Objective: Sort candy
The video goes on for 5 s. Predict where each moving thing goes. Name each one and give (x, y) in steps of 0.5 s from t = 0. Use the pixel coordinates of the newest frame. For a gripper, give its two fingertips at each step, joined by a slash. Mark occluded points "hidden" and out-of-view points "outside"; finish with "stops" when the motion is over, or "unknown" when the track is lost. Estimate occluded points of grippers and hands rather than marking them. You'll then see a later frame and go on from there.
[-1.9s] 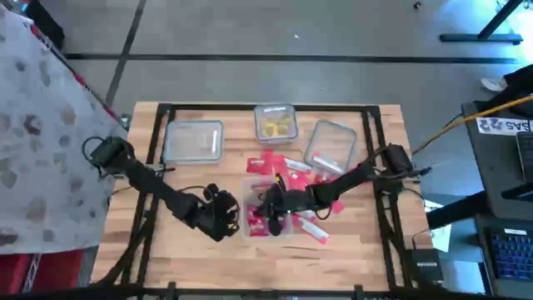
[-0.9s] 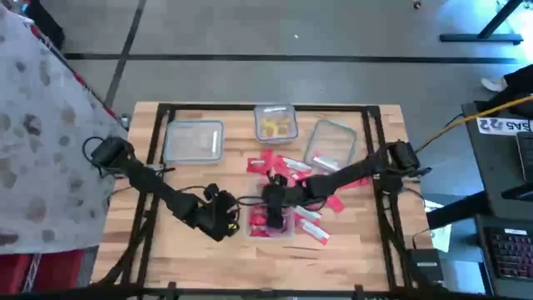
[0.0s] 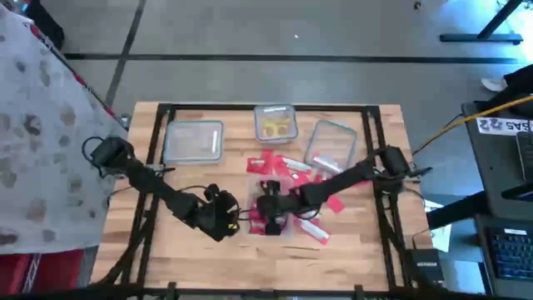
small red candy packet: (321, 178) (321, 178) hidden hidden hidden (305, 191) (284, 220) (271, 227) (272, 220) (274, 220) (277, 213)
robot's right gripper: (258, 210)/(258, 210) (275, 200)/(275, 200) (321, 188)/(323, 182) (321, 182)/(323, 177) (321, 180)/(322, 180) (303, 189)/(303, 189) (282, 230)/(282, 230) (277, 231)/(277, 231) (281, 223)/(281, 223) (285, 223)/(281, 221) (280, 200)/(275, 196)

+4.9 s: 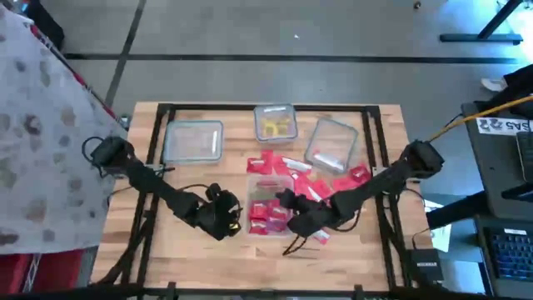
small red candy packet: (359, 173) (359, 173) (359, 173) hidden hidden hidden hidden hidden (256, 218) hidden hidden
robot's right gripper: (282, 198)/(277, 196) (282, 202)/(281, 194) (334, 190)/(336, 182) (353, 181)/(358, 176) (352, 176)/(358, 171) (354, 179)/(359, 174) (352, 180)/(353, 180) (293, 201)/(293, 201) (252, 225)/(252, 225) (255, 222)/(255, 222) (262, 230)/(265, 224)

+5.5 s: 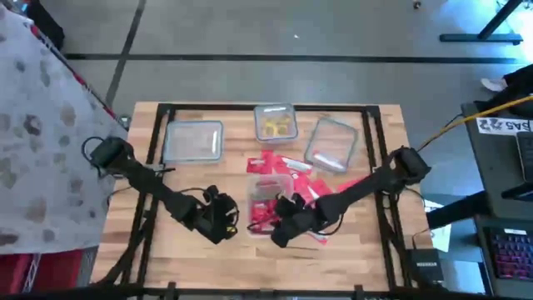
clear plastic container: (272, 206) (266, 208) (267, 208) (259, 209) (247, 211) (247, 211) (252, 211) (265, 215) stops
small red candy packet: hidden hidden (272, 212) (266, 213) (254, 218) (255, 218) (261, 218) (276, 220) stops
small red candy packet: (266, 223) (261, 225) (265, 224) (261, 224) (252, 227) (252, 227) (260, 227) (272, 229) stops
robot's left gripper: (236, 204)/(239, 210) (237, 202)/(240, 208) (235, 204)/(238, 210) (218, 201)/(221, 207) stops
robot's right gripper: (271, 222)/(275, 215) (263, 225)/(263, 225) (286, 200)/(286, 200) (283, 210)/(283, 210) (276, 192)/(276, 192) (258, 173)/(261, 167) (258, 172)/(260, 167) (255, 169)/(256, 167) (256, 171)/(258, 164) (258, 170)/(258, 169) (254, 165)/(255, 160)

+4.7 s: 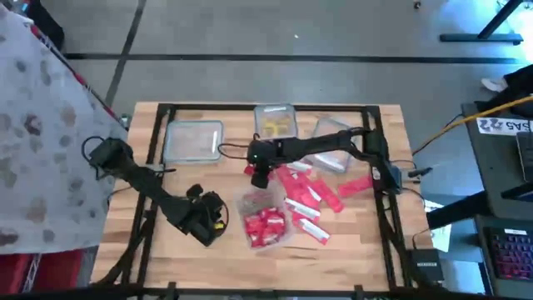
small red candy packet: (253, 168) (253, 168) (253, 168) (252, 167) (251, 163) hidden (265, 217) stops
robot's left gripper: (218, 201)/(222, 206) (218, 201)/(222, 206) (218, 200)/(222, 206) (218, 200)/(222, 206) (218, 200)/(222, 206) (219, 201)/(223, 207) (219, 200)/(223, 206) (220, 200)/(223, 205) (219, 200)/(223, 205) (203, 199)/(207, 204) (204, 197)/(209, 202)
robot's right gripper: (256, 169)/(257, 168) (253, 164)/(255, 158) (252, 171)/(255, 163) (254, 169)/(254, 168) (251, 156)/(251, 156) (257, 218)/(257, 218) (262, 234)/(262, 233) (271, 233)/(271, 232) (282, 228)/(279, 218) (316, 190)/(317, 181) (322, 189)/(322, 180)

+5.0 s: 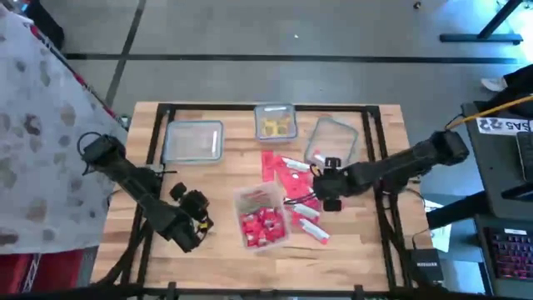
clear lid with blue rim: (331, 145) (331, 145) (331, 145) (331, 145) (332, 142) (331, 139) (319, 130) (296, 131) (264, 186) (258, 214) (262, 210)
robot's left gripper: (205, 196)/(209, 202) (206, 195)/(211, 200) (207, 195)/(211, 200) (207, 195)/(211, 201) (207, 196)/(212, 201) (207, 196)/(212, 201) (208, 197)/(213, 202) (209, 196)/(213, 201) (214, 196)/(218, 202) (221, 196)/(225, 203) (224, 198)/(228, 205)
robot's right gripper: (322, 189)/(322, 180) (319, 178)/(321, 170) (320, 178)/(323, 166) (320, 177)/(323, 166) (324, 173)/(327, 163) (327, 164)/(328, 163) (323, 142)/(323, 142) (302, 153)/(302, 153) (278, 210)/(278, 210) (271, 238)/(271, 238) (272, 231)/(272, 231)

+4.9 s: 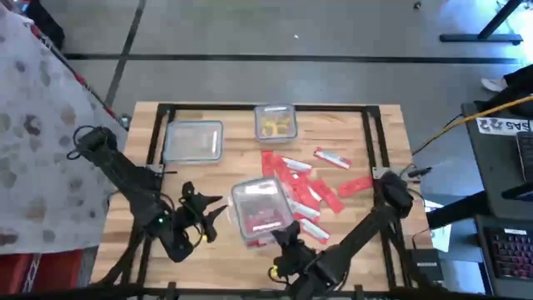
clear plastic container: (261, 216) (261, 216) (261, 217) (262, 218) (264, 222) (267, 227) (266, 227) (254, 227) (254, 227) (254, 229) (254, 234)
clear lid with blue rim: (261, 209) (262, 212) (262, 221) (262, 220) (265, 221) (268, 224) (266, 226) (247, 222) (246, 222) (246, 222) (246, 229)
small red candy packet: (272, 222) (272, 222) (272, 223) (272, 224) (274, 228) (276, 232) (275, 232) (261, 236) (261, 236) (261, 238) (262, 242)
small red candy packet: (266, 232) (266, 232) (266, 233) (267, 235) (269, 238) (272, 242) (271, 242) (256, 246) (256, 246) (256, 247) (256, 252)
small red candy packet: (267, 215) (267, 215) (267, 216) (268, 217) (270, 221) (272, 225) (271, 225) (260, 229) (260, 229) (260, 231) (261, 235)
robot's left gripper: (223, 197)/(227, 204) (227, 203)/(231, 210) (233, 201)/(238, 208) (246, 201)/(250, 208) (259, 210)/(261, 217) (266, 224)/(268, 231) (255, 224)/(256, 232) (221, 229)/(223, 236) (206, 197)/(211, 202) (227, 174)/(231, 180) (232, 191)/(235, 196)
robot's right gripper: (273, 232)/(273, 232) (275, 241)/(275, 241) (275, 252)/(274, 250) (278, 261)/(276, 254) (296, 267)/(296, 259) (292, 249)/(293, 243) (304, 244)/(307, 237) (289, 248)/(291, 241) (287, 267)/(287, 260) (279, 268)/(279, 261) (281, 259)/(282, 252)

